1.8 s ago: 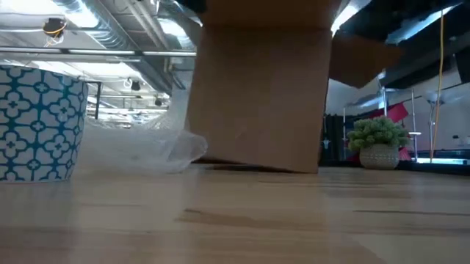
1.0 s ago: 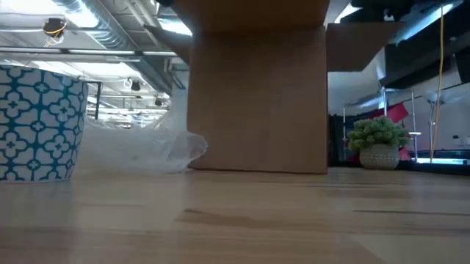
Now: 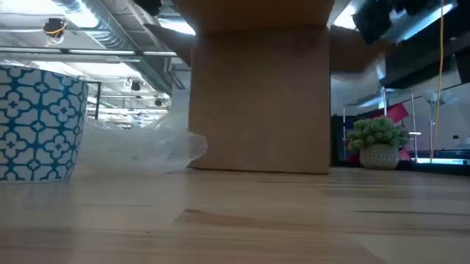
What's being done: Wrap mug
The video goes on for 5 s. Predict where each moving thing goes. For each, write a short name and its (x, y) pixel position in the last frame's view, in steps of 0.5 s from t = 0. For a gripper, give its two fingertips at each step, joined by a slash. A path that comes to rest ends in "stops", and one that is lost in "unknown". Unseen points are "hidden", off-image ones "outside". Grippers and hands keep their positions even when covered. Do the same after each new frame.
blue and white patterned mug: (40, 122) (40, 122) (40, 122) (40, 122) (40, 122) (40, 122) (34, 124) (37, 124) (83, 123) (96, 122) (100, 122)
left gripper: (186, 35)/(190, 32) (185, 35)/(189, 32) (184, 36)/(189, 32) (172, 39)/(176, 36) (111, 56)/(117, 53) (51, 73)/(58, 71) (37, 120)/(51, 116) (48, 122)/(60, 118) (85, 118)/(94, 116) (92, 116)/(99, 113) (91, 113)/(98, 111)
right gripper: (363, 43)/(369, 45) (341, 63)/(347, 67) (320, 84)/(325, 88) (305, 101)/(309, 105) (318, 98)/(322, 102) (330, 95)/(335, 100) (329, 113)/(334, 117) stops

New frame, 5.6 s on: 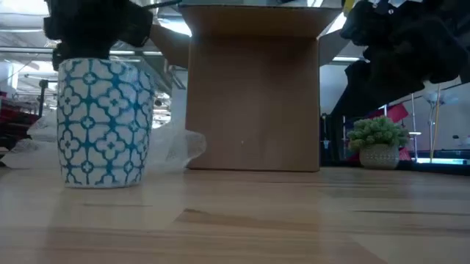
blue and white patterned mug: (106, 122) (98, 116) (204, 93) (281, 104) (305, 117) (318, 121) (328, 125) stops
bubble wrap sheet: (110, 144) (110, 144) (110, 144) (110, 144) (110, 144) (110, 144) (110, 144) (111, 146) (112, 147) (118, 149) (119, 149)
left gripper: (90, 111)/(95, 109) (97, 102)/(104, 100) (195, 84)/(202, 81) (265, 98)/(272, 94) (276, 98)/(283, 92) (268, 82)/(277, 72) (233, 64)/(242, 53) (150, 95)/(157, 90) (78, 141)/(85, 139) (94, 123)/(100, 120) (103, 95)/(109, 91)
right gripper: (328, 116)/(333, 120) (328, 116)/(333, 120) (335, 115)/(340, 119) (352, 116)/(357, 120) (363, 118)/(368, 121) (366, 118)/(371, 121) (369, 118)/(374, 121) (368, 116)/(373, 120) stops

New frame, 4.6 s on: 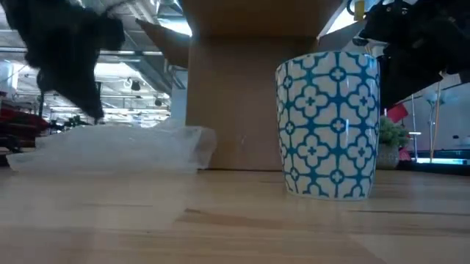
bubble wrap sheet: (119, 149) (119, 149) (118, 150) (117, 150) (136, 146) (147, 143) (146, 145) (145, 145) (147, 134) (158, 125) (173, 138)
left gripper: (98, 120)/(104, 117) (104, 88)/(110, 85) (102, 115)/(113, 111) (98, 156)/(114, 152) (139, 114)/(151, 99) (150, 101)/(159, 84) (129, 126)/(139, 118) (124, 127)/(133, 123) (147, 83)/(152, 80) (178, 58)/(186, 47) (182, 84)/(195, 66)
right gripper: (366, 114)/(371, 117) (366, 114)/(371, 117) (366, 118)/(371, 121) (366, 122)/(372, 126) (366, 122)/(372, 126) (366, 122)/(372, 126) (366, 122)/(372, 126) (362, 114)/(368, 118) (343, 93)/(354, 99) (309, 83)/(322, 95) (289, 89)/(300, 104)

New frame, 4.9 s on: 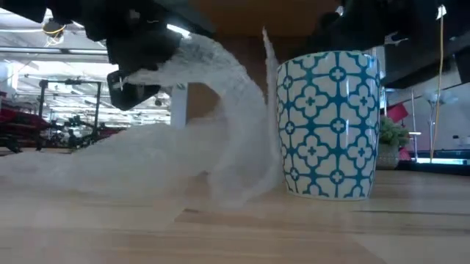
blue and white patterned mug: (328, 125) (328, 125) (328, 125) (328, 125) (328, 125) (328, 125) (334, 124) (371, 113) (444, 86) (379, 99) (279, 122)
bubble wrap sheet: (173, 138) (177, 137) (185, 138) (208, 145) (208, 145) (208, 145) (208, 145) (220, 146) (248, 150) (266, 154) (283, 158)
left gripper: (192, 76)/(203, 56) (146, 120)/(160, 108) (109, 158)/(123, 152) (109, 164)/(114, 162) (109, 165)/(114, 163) (111, 164)/(117, 161) (113, 164)/(119, 160) (109, 165)/(115, 161) (97, 169)/(104, 166) (64, 174)/(73, 169) (25, 178)/(37, 173)
right gripper: (287, 85)/(299, 102) (295, 103)/(303, 113) (317, 127)/(322, 131) (379, 157)/(389, 159) (375, 92)/(394, 90) (339, 41)/(356, 49) (312, 73)/(326, 82) (357, 91)/(364, 95) (444, 78)/(451, 82) (381, 92)/(389, 95) (281, 112)/(289, 115)

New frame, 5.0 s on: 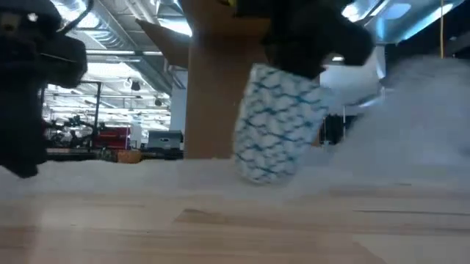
blue and white patterned mug: (279, 122) (346, 79) (341, 117) (331, 120) stops
bubble wrap sheet: (283, 158) (238, 203) (235, 207) (235, 207) (235, 207) (235, 207) (238, 205) (246, 202) (272, 180) (283, 168) (283, 167)
left gripper: (25, 178)/(37, 173) (6, 165)/(25, 150) (37, 149)/(58, 126) (91, 144)/(107, 117) (143, 136)/(156, 122) (162, 121)/(173, 105) (175, 114)/(187, 98) (179, 111)/(189, 95) (196, 90)/(205, 72) (227, 72)/(236, 51) (284, 56)/(294, 34)
right gripper: (281, 112)/(289, 115) (335, 56)/(343, 59) (328, 97)/(337, 99) (331, 92)/(344, 95) (399, 74)/(413, 79) outside outside (459, 131)/(466, 134) (384, 49)/(391, 53) (330, 37)/(336, 42) (325, 42)/(331, 47)

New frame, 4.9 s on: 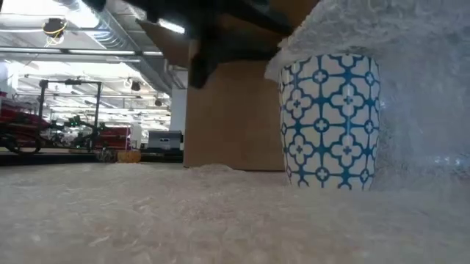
blue and white patterned mug: (330, 122) (330, 122) (330, 123) (331, 123) (336, 122) (338, 123) (334, 124) (334, 122) (340, 121) stops
bubble wrap sheet: (283, 167) (283, 167) (283, 167) (283, 167) (283, 167) (282, 167) (279, 167) (269, 168) (261, 172) (269, 172) (267, 172)
left gripper: (283, 54)/(293, 32) (286, 63)/(296, 43) (289, 72)/(299, 54) (292, 71)/(302, 55) (296, 46)/(307, 30) (300, 72)/(309, 58) (297, 76)/(305, 64) stops
right gripper: (324, 43)/(330, 47) (329, 41)/(336, 45) (334, 39)/(342, 44) (340, 37)/(350, 42) (346, 36)/(355, 40) (327, 42)/(335, 46) (311, 42)/(319, 47) (288, 55)/(296, 61) (296, 53)/(304, 58) (288, 52)/(297, 57) (284, 54)/(292, 59)

